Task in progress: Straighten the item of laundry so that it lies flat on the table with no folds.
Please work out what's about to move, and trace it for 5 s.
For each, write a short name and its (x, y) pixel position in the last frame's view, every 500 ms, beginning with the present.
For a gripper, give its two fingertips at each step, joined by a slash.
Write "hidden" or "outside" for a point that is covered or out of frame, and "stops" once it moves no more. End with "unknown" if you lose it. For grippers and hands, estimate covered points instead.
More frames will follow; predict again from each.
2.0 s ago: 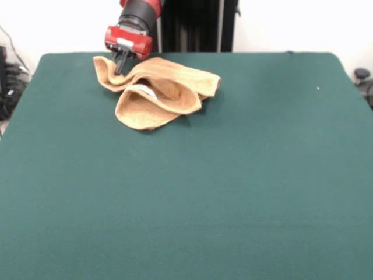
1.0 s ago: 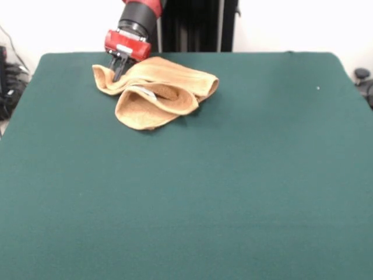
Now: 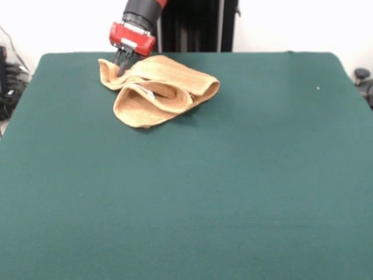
orange towel: (158, 89) (164, 89) (163, 89) (163, 88) (162, 86) (157, 82) (153, 77) (152, 72) (150, 70) (147, 69) (141, 66)
gripper: (116, 75)/(116, 75) (130, 71)/(130, 71) (133, 63)/(133, 63) (133, 64)/(133, 64) (139, 62)/(139, 62) (138, 52)/(138, 52) (131, 40)/(131, 40) (129, 32)/(129, 32) (126, 29)/(126, 29) (121, 29)/(121, 29) (117, 26)/(117, 26)

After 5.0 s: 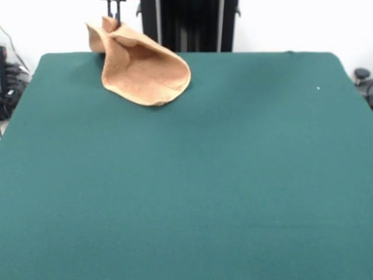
orange towel: (141, 66) (137, 65) (134, 65) (133, 65) (133, 65) (133, 65) (128, 71) stops
gripper: (117, 26)/(117, 26) (114, 25)/(114, 25) (118, 26)/(109, 25) (121, 26)/(105, 24) (120, 25)/(105, 23) (124, 13)/(109, 11) (126, 1)/outside (129, 4)/(114, 3) (133, 12)/(117, 10) (131, 21)/(115, 19) (143, 34)/(127, 33)

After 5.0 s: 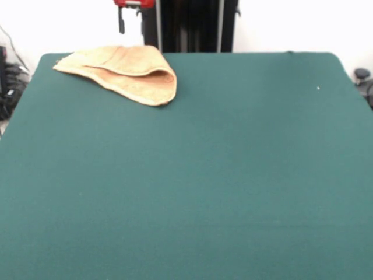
gripper: (134, 26)/(119, 24) (146, 37)/(130, 36) (147, 42)/(132, 41) (156, 49)/(141, 49) (157, 50)/(142, 51) (157, 50)/(142, 51) (155, 44)/(140, 45) (146, 32)/(129, 32) (143, 43)/(126, 42) (147, 58)/(130, 59) (147, 60)/(130, 61)

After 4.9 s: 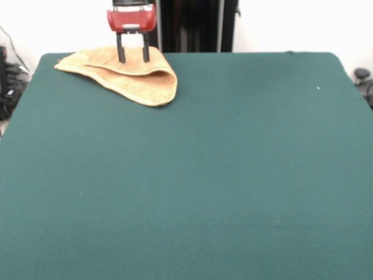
gripper: (146, 61)/(128, 61) (144, 64)/(127, 64) (148, 72)/(131, 74) (152, 72)/(140, 73) (148, 71)/(148, 71) (147, 70)/(147, 70) (135, 70)/(135, 70) (137, 72)/(137, 72) (144, 76)/(144, 76) stops

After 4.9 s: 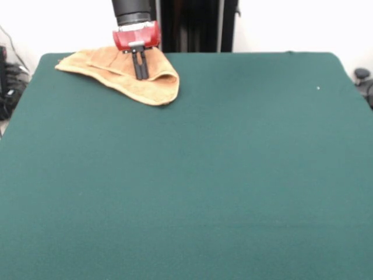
gripper: (146, 77)/(146, 77) (145, 78)/(145, 78) (146, 78)/(146, 78) (142, 80)/(142, 80) (142, 88)/(142, 88) (143, 90)/(143, 90) (143, 89)/(143, 89) (143, 90)/(143, 90) (142, 90)/(142, 90) (142, 94)/(142, 94) (141, 95)/(141, 95)

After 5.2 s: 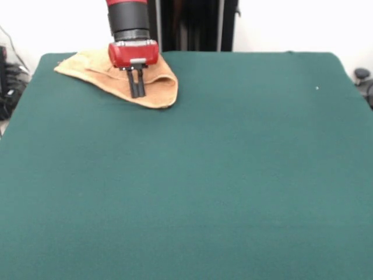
gripper: (140, 96)/(140, 96) (137, 97)/(137, 97) (135, 97)/(135, 97) (135, 97)/(135, 97) (135, 97)/(135, 97) (134, 97)/(134, 97) (134, 98)/(134, 98) (134, 97)/(134, 97) (96, 68)/(96, 68) (69, 23)/(69, 23) (108, 29)/(108, 29)

